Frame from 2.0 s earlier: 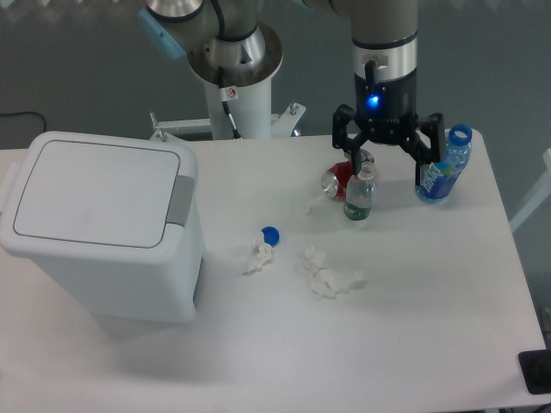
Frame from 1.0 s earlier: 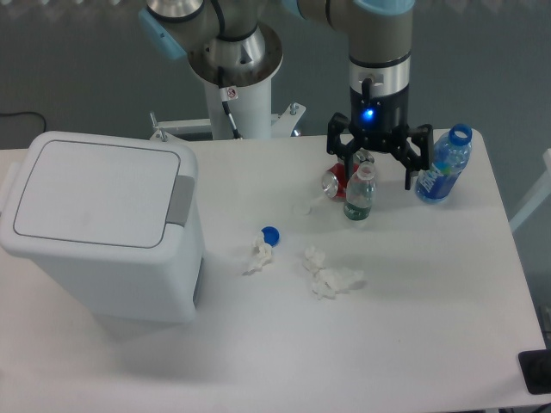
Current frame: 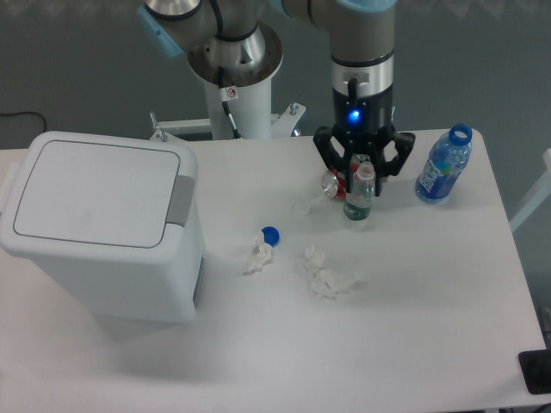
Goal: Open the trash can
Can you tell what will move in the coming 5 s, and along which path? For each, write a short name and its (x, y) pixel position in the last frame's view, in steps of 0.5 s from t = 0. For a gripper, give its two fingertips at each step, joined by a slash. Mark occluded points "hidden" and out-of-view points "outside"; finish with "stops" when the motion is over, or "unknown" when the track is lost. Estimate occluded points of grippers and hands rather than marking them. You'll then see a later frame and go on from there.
gripper: (384, 192)/(353, 188) (348, 201)/(328, 200) (310, 206)/(288, 205) (274, 209)/(248, 207) (238, 213)/(221, 211) (214, 213)/(198, 211) (212, 213)/(196, 210) (200, 214)/(185, 210) stops

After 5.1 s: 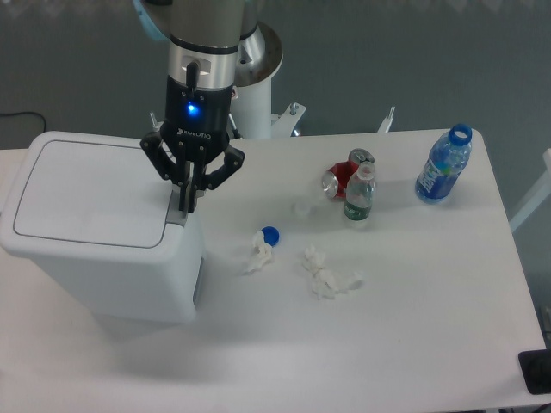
white trash can lid: (97, 193) (97, 193) (97, 193) (97, 193) (97, 193) (97, 193) (97, 193) (96, 191) (79, 172) (27, 153) (21, 151)
gripper: (200, 210)/(188, 207) (197, 209)/(185, 206) (197, 209)/(185, 206) (196, 209)/(185, 206) (197, 209)/(185, 206) (198, 209)/(186, 207) (199, 209)/(187, 206) (200, 210)/(188, 207) (206, 208)/(193, 206) (287, 173)/(219, 165) (334, 173)/(267, 169)

